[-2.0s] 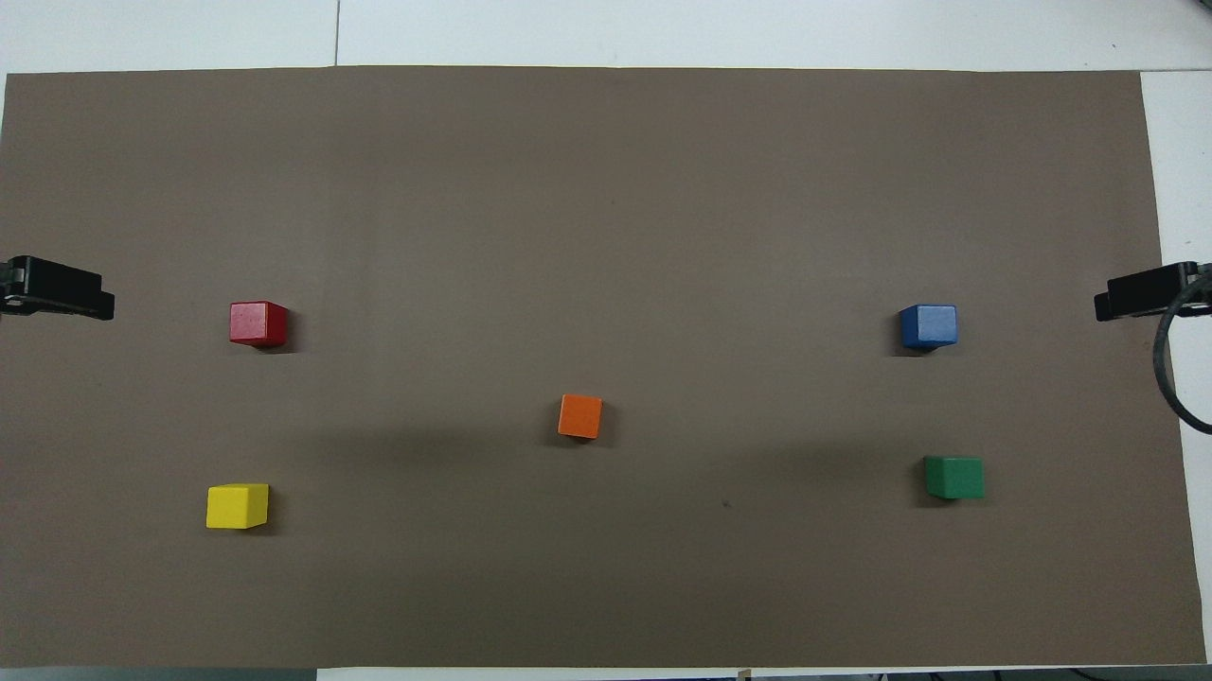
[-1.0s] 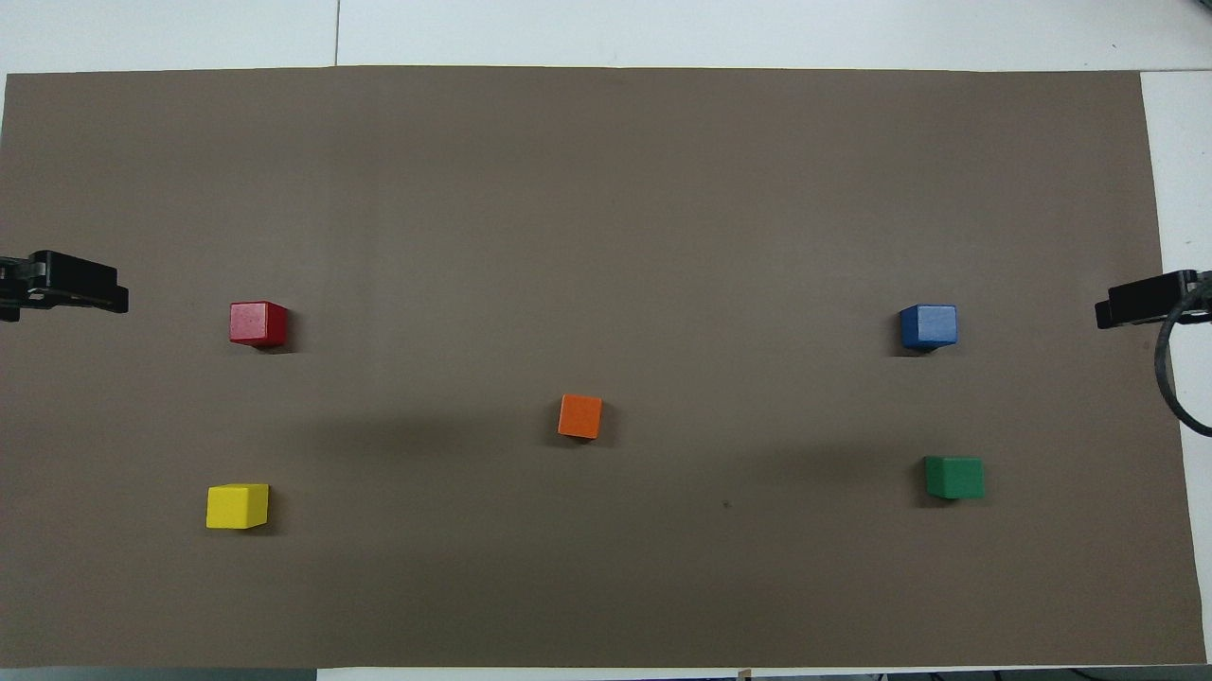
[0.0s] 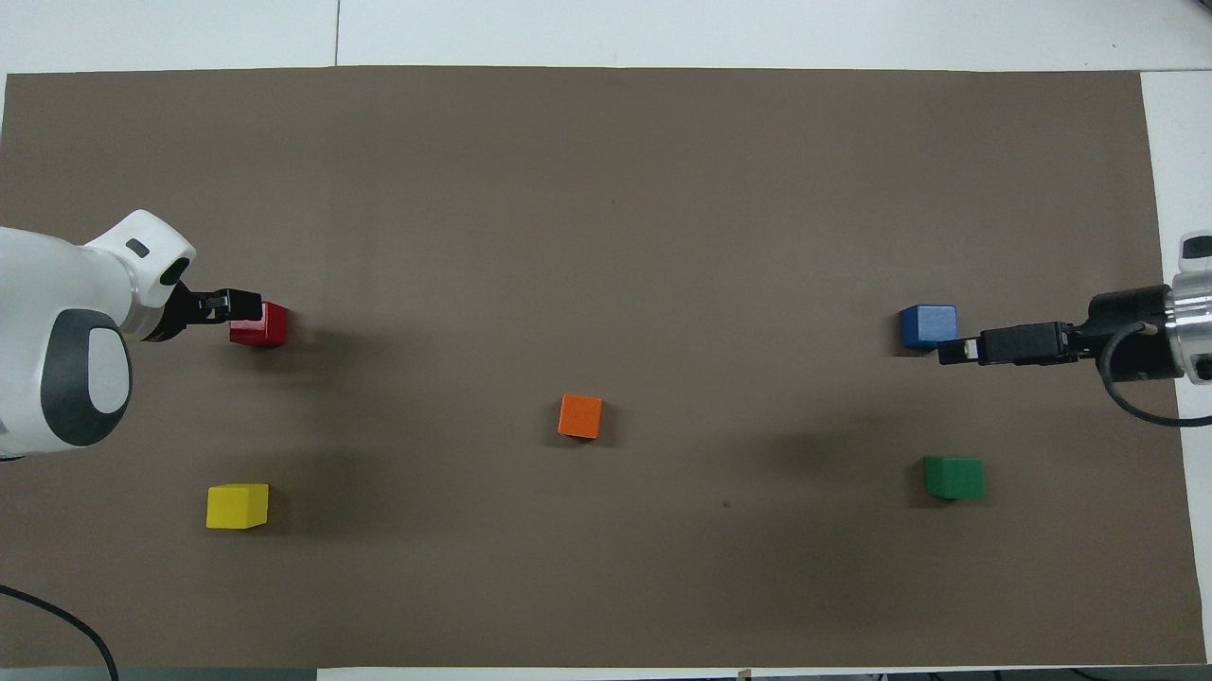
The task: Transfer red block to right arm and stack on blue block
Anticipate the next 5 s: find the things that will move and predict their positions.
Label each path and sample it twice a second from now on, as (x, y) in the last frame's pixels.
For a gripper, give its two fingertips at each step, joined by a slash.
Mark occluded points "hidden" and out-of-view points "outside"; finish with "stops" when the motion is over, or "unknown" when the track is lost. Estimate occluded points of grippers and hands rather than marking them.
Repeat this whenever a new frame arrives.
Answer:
red block: (259, 323) (259, 324) (258, 327) (344, 357) (495, 376) (588, 400) (615, 432) (618, 442) (616, 445) (617, 440) (610, 426)
robot's left gripper: (253, 309)/(183, 317) (281, 313)/(225, 319) (281, 307)/(244, 325) (347, 321)/(325, 372) (520, 353)/(527, 417) (591, 378)/(612, 436) (614, 401)/(635, 458) (612, 413)/(632, 467) (608, 416)/(630, 470) (606, 411)/(633, 481) (509, 369)/(541, 467)
robot's right gripper: (974, 355)/(939, 353) (881, 357)/(883, 347) (783, 396)/(821, 385) (720, 410)/(786, 389) (655, 432)/(725, 403) (627, 450)/(704, 422) (602, 468)/(672, 435) (594, 481)/(659, 439) (589, 472)/(630, 446) (588, 467)/(629, 441) (588, 451)/(629, 425)

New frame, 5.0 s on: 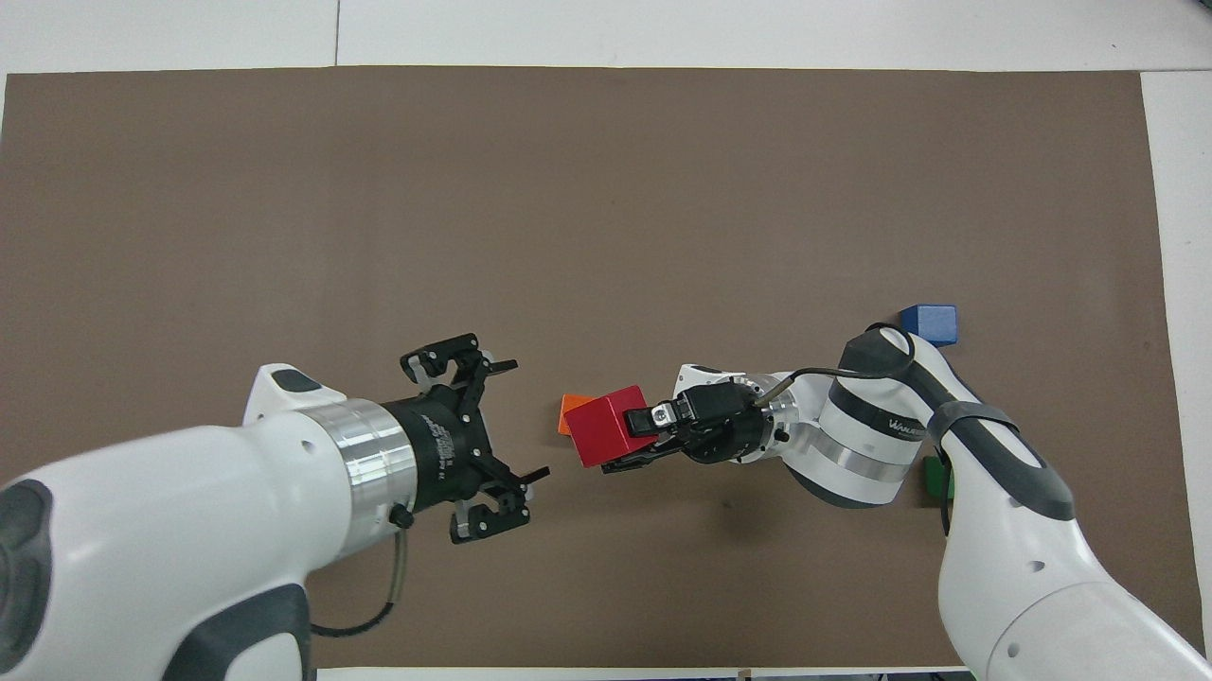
red block: (610, 426) (684, 366) (796, 323) (887, 316) (954, 300) (954, 276) (934, 291) (943, 301) (947, 309) (947, 317) (949, 320)
robot's left gripper: (506, 367)/(538, 466) (319, 306)/(335, 401) (226, 292)/(239, 387) (211, 328)/(150, 398) (117, 266)/(13, 301) (138, 289)/(29, 307) (159, 299)/(57, 310) (168, 314)/(68, 324) (167, 290)/(66, 300) stops
robot's right gripper: (588, 451)/(628, 425) (664, 391)/(688, 365) (790, 348)/(788, 329) (906, 332)/(876, 329) (984, 311)/(935, 314) (976, 283)/(924, 286) (955, 298)/(906, 300) (964, 309)/(915, 310) (967, 318)/(920, 316) stops

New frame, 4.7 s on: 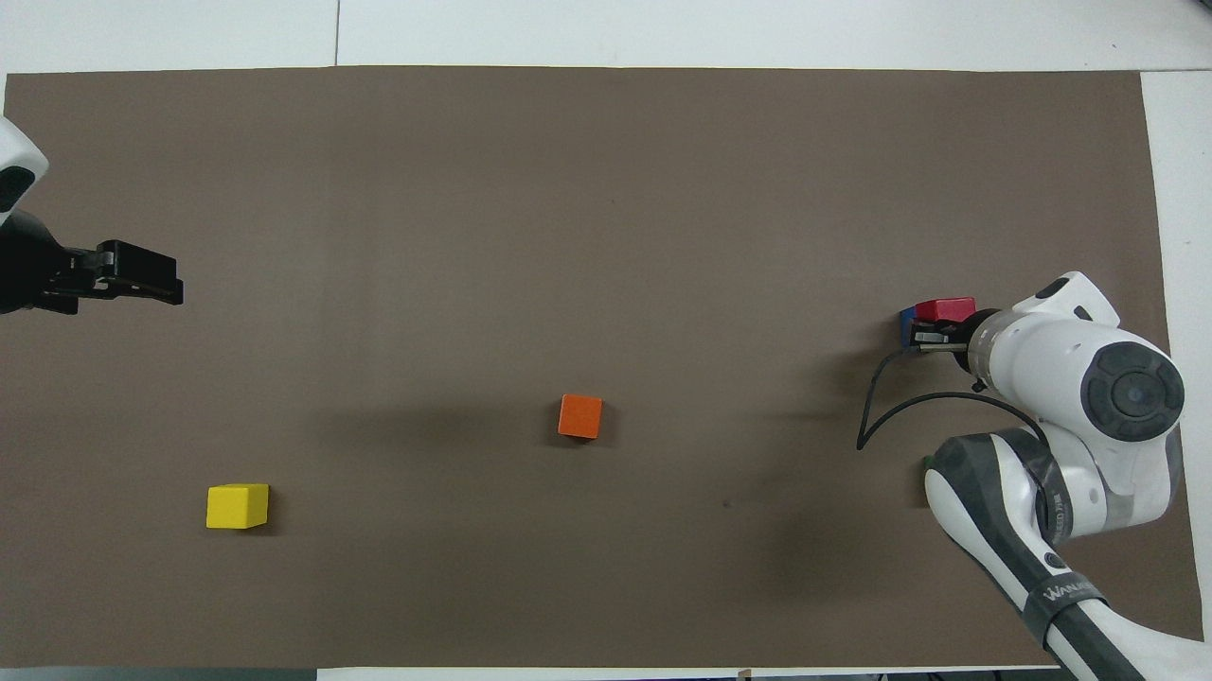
robot's right gripper: (966, 326)/(920, 324) (973, 328)/(927, 324) (970, 331)/(927, 326) (967, 330)/(925, 326) (978, 327)/(917, 321) (1005, 312)/(929, 307) (1088, 285)/(998, 288) (1151, 324)/(1049, 329) outside/(1114, 313) outside/(1117, 319) outside/(1129, 330)

